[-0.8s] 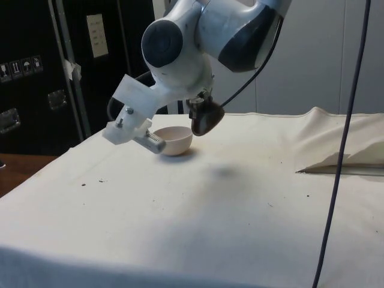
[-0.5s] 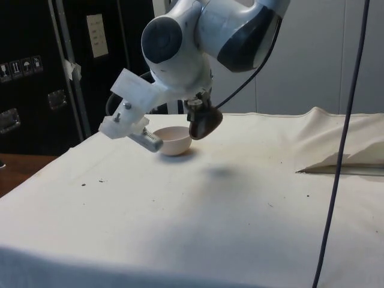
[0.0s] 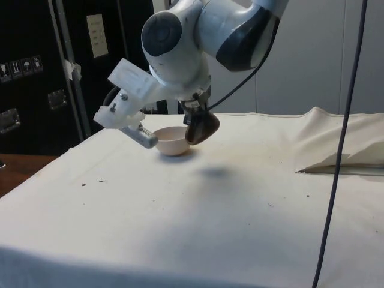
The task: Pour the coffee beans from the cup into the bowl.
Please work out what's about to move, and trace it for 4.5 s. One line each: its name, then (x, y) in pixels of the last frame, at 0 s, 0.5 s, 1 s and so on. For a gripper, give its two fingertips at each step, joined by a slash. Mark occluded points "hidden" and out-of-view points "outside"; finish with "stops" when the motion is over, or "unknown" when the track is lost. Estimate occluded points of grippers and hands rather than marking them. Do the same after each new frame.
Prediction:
brown oval cup: (202, 128) (199, 134) (196, 140) (193, 146) (190, 152) (187, 156) (187, 160) (189, 165) stops
robot gripper: (202, 121)/(205, 118) (199, 127)/(203, 124) (198, 133)/(201, 129) (197, 139)/(200, 135) (195, 145)/(199, 142) (194, 150)/(197, 147) (195, 155)/(198, 152) (197, 160)/(201, 156) (188, 163)/(209, 149) (182, 151)/(207, 133)

